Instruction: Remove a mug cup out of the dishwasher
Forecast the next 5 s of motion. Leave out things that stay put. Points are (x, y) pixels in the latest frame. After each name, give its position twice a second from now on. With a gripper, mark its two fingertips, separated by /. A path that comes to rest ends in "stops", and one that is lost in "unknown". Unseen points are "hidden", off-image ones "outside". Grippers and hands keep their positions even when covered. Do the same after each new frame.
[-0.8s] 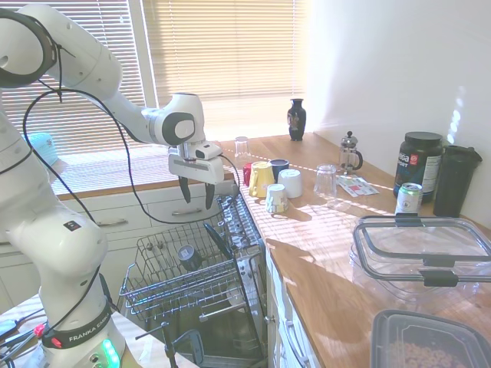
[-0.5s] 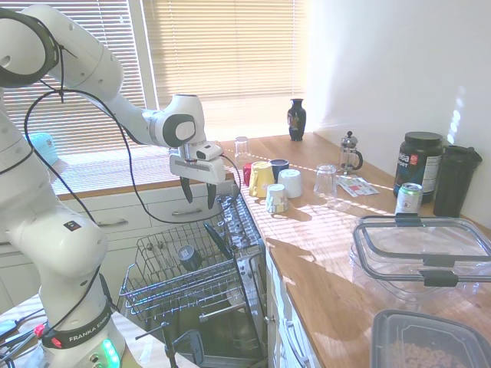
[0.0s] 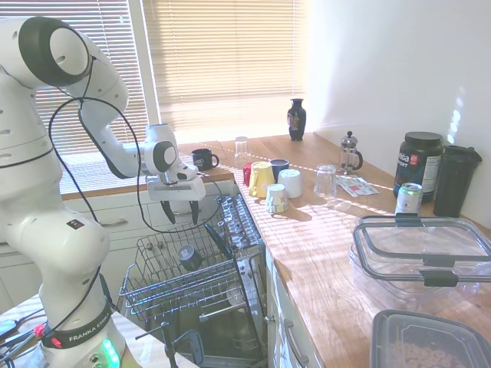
gray mug: (189, 258) (189, 258) (189, 258) (189, 258) (189, 258) (189, 258) (190, 258) (190, 258) (189, 257) (185, 248) (181, 227)
gripper: (197, 222)/(177, 221) (182, 234)/(162, 238) (194, 247)/(174, 252) (201, 255)/(182, 260) (200, 264)/(181, 269) (201, 266)/(183, 272) (198, 267)/(185, 270) (194, 271)/(189, 272) (190, 268)/(189, 269) (185, 261)/(184, 261) (180, 239)/(179, 239)

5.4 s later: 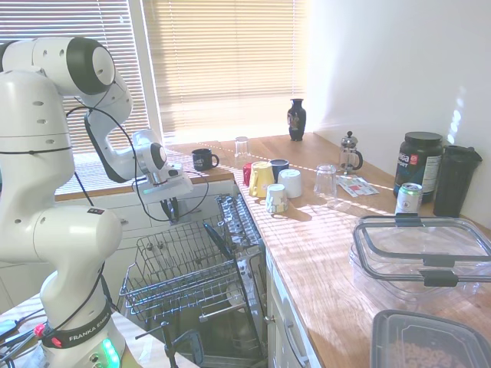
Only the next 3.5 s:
gray mug: (178, 208) (196, 185) (215, 187) (235, 195) (246, 193) (262, 190) (264, 193) (264, 195)
gripper: (177, 219)/(175, 220) (191, 194)/(190, 194) (211, 192)/(210, 192) (228, 205)/(226, 205) (239, 200)/(237, 199) (254, 199)/(253, 198) (255, 206)/(254, 205) (256, 206)/(254, 205)

